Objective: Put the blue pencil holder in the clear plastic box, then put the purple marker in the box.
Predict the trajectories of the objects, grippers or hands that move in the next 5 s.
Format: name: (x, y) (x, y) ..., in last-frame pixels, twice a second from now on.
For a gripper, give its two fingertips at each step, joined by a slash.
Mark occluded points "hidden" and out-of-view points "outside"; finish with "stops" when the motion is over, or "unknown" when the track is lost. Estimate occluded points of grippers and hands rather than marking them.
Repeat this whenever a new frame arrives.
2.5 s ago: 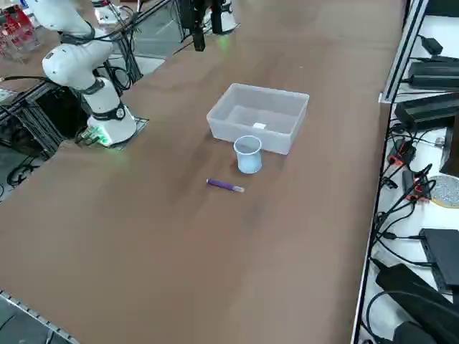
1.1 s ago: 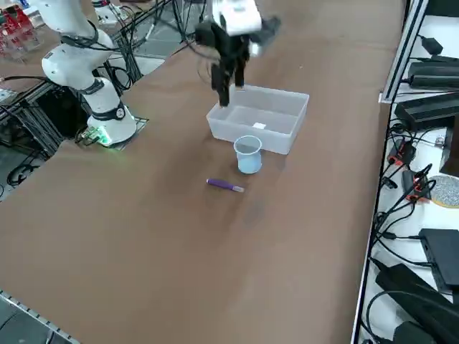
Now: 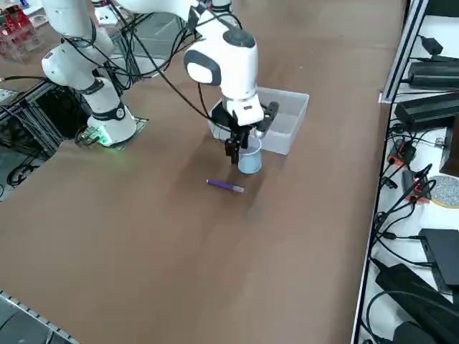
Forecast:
blue pencil holder: (248, 155) (248, 155) (249, 155) (250, 149) (257, 124) (263, 99) (268, 91) (271, 92) (270, 99) (269, 105) (269, 106)
gripper: (235, 163)/(244, 148) (236, 166)/(244, 153) (239, 167)/(244, 158) (244, 159)/(245, 158) (242, 143)/(243, 142) (254, 101)/(254, 100) (264, 89)/(265, 88) (266, 98)/(266, 97) (265, 106)/(266, 105) (264, 110)/(265, 109) (264, 111)/(264, 110)

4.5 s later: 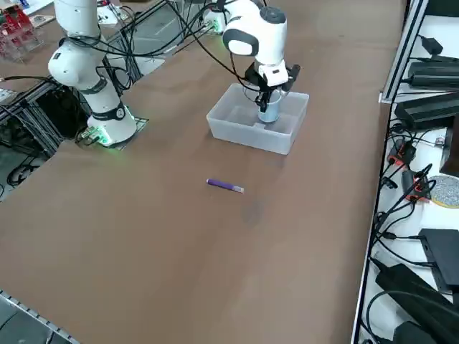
gripper: (264, 110)/(265, 109) (264, 111)/(264, 110) (263, 114)/(266, 108) (264, 112)/(275, 95) (248, 121)/(260, 102) (222, 162)/(234, 143) (218, 184)/(229, 167) (218, 193)/(228, 178) (218, 195)/(227, 181) (222, 192)/(228, 182) (225, 188)/(226, 185)

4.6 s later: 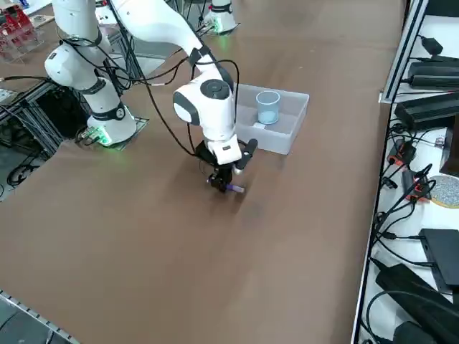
purple marker: (225, 186) (224, 187) (223, 188) (239, 147) (255, 106) (260, 105) hidden hidden hidden hidden hidden
gripper: (222, 191)/(228, 182) (224, 189)/(226, 185) (222, 190)/(224, 187) (230, 167)/(232, 163) (255, 110)/(257, 107) (262, 104)/(263, 101) (256, 118)/(257, 116) (250, 125)/(252, 123) (250, 130)/(252, 128) (250, 133)/(253, 129) (251, 133)/(260, 120)

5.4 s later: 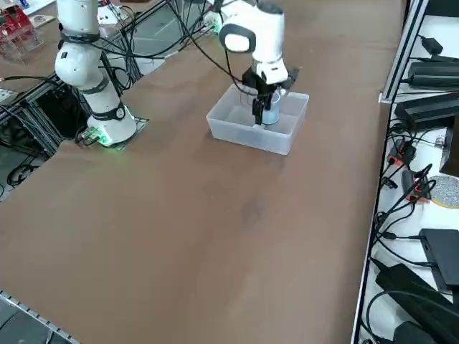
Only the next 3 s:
gripper: (259, 123)/(268, 109) (264, 101)/(274, 86) (264, 67)/(275, 51) (243, 45)/(255, 28) (223, 36)/(239, 18) (208, 41)/(225, 24) (197, 41)/(214, 25)

